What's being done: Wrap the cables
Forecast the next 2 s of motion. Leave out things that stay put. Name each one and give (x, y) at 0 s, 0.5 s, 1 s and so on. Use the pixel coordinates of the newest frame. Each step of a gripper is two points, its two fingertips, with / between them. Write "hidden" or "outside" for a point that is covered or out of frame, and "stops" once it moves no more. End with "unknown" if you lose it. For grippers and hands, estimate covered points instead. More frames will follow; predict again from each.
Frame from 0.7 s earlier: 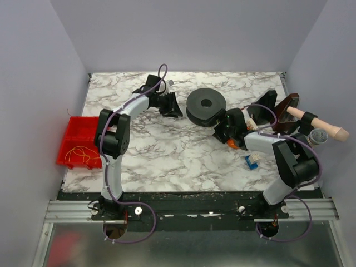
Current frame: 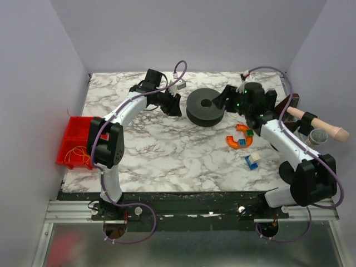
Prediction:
robot's left gripper: (179, 112)/(182, 115) (164, 98)/(169, 103) (118, 116)/(138, 118) (89, 138)/(106, 129) (92, 139)/(108, 130)
robot's right gripper: (214, 100)/(224, 102) (217, 86)/(229, 86) (215, 97)/(231, 93) (221, 114)/(237, 109) (226, 114)/(242, 110)

